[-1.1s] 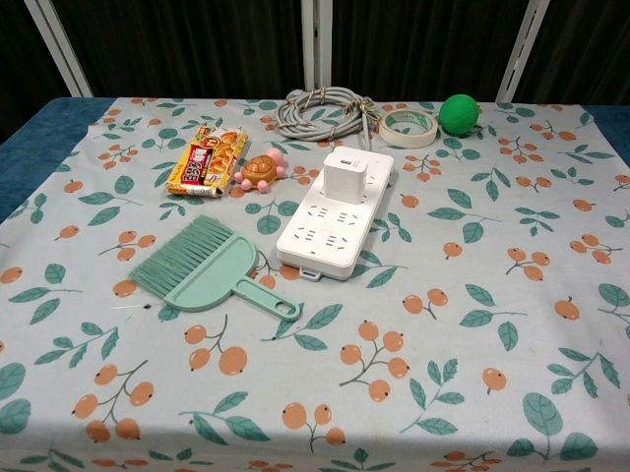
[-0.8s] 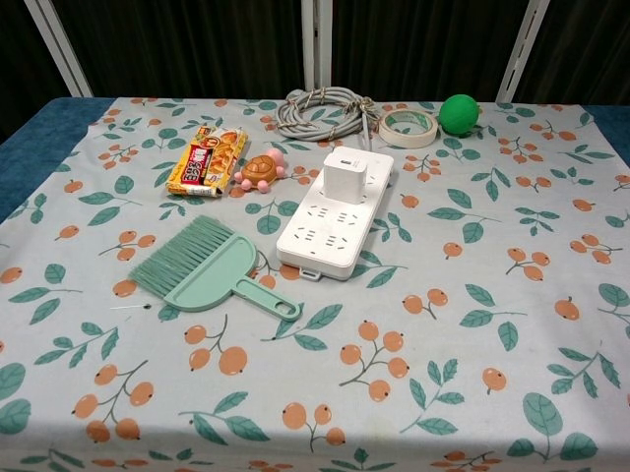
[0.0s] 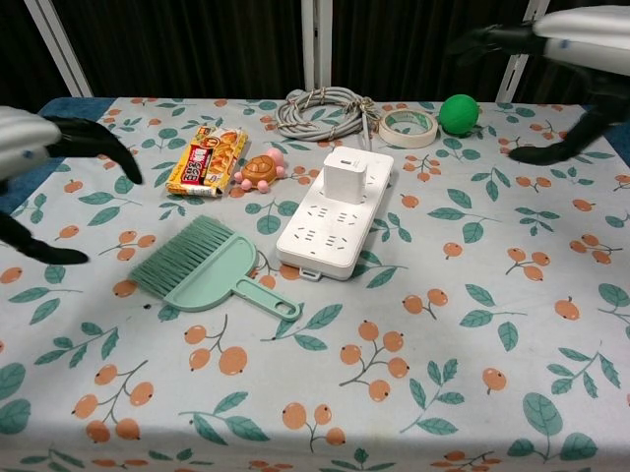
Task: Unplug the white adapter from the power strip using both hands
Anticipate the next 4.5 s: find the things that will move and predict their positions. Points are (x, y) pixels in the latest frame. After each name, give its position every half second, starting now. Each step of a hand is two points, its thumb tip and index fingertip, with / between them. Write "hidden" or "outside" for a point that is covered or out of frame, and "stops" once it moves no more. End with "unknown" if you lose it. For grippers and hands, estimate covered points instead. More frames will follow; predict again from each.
white adapter: (345, 178) (345, 178) (345, 178) (345, 177) (347, 175) (353, 172) (360, 169) (376, 161) (413, 136) (492, 206)
white power strip: (337, 211) (337, 211) (337, 211) (337, 211) (341, 208) (345, 207) stops
left robot hand: (88, 259)/(140, 183) (232, 288)/(285, 231) (271, 298)/(324, 240) (276, 298)/(325, 239) (277, 295)/(325, 237) (282, 293)/(330, 235) (285, 293)/(333, 234) (284, 288)/(332, 228) (270, 262)/(319, 198) (164, 203)/(193, 132)
right robot hand: (509, 154)/(448, 51) (355, 175)/(289, 109) (361, 197)/(298, 145) (353, 195)/(314, 173) (353, 192)/(325, 178) (359, 190)/(330, 175) (367, 187)/(337, 170) (382, 180)/(352, 161) (410, 149)/(386, 132) (486, 201)/(447, 167)

